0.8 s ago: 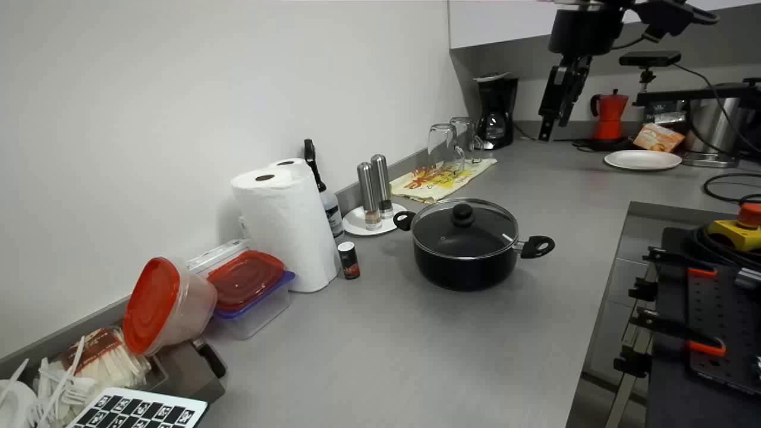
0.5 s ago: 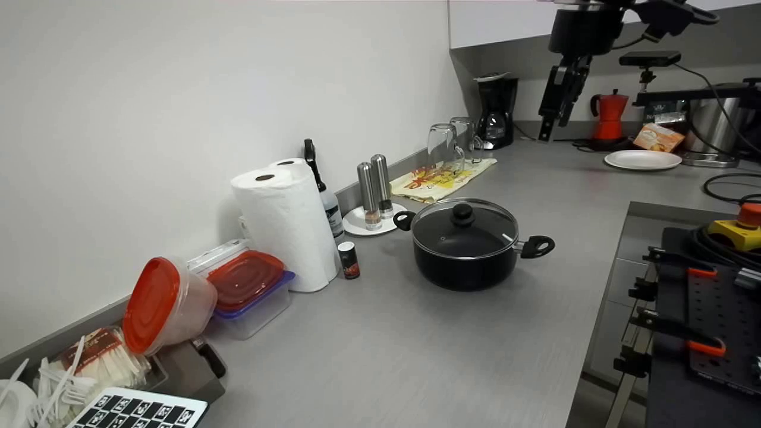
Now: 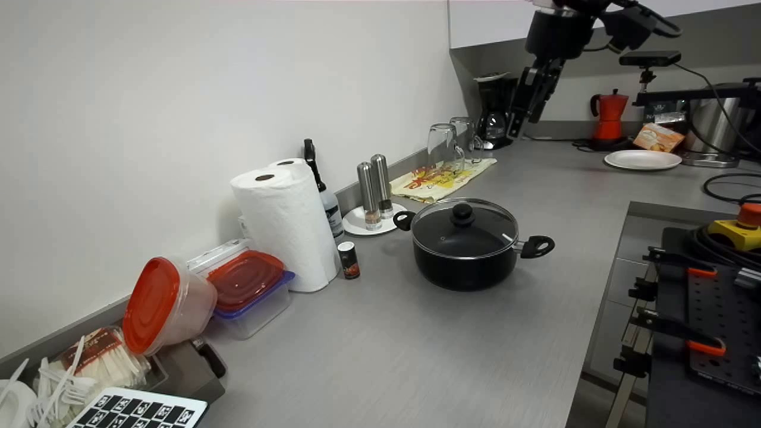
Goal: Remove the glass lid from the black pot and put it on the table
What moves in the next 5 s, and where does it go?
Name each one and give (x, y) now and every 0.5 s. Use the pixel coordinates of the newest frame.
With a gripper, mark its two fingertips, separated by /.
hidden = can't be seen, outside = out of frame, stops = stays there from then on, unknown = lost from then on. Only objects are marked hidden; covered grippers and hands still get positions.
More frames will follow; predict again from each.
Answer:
gripper: (532, 124)/(514, 140) (470, 123)/(448, 140) (463, 143)/(442, 163) (465, 165)/(446, 187) (470, 177)/(450, 199) (478, 189)/(459, 211) (467, 193)/(447, 215) (469, 192)/(448, 212) (472, 196)/(452, 218) (468, 204)/(454, 219) (466, 205)/(455, 217)

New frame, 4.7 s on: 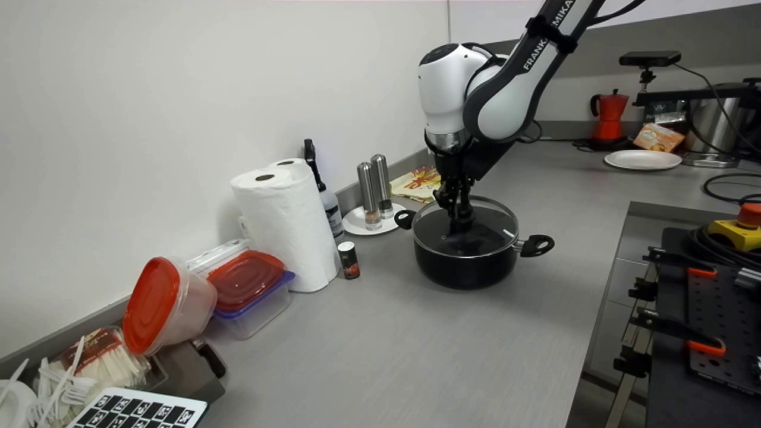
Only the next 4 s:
glass lid with black knob: (465, 225) (447, 222) (429, 219) (410, 218) (377, 240) (355, 287) (364, 335) (375, 363) (385, 379)
gripper: (466, 205)/(455, 217) (465, 205)/(455, 216) (447, 196)/(436, 207) (414, 193)/(402, 204) (379, 202)/(366, 216) (358, 250)/(345, 268) (363, 304)/(352, 327) (373, 324)/(363, 348) (380, 344)/(372, 370)

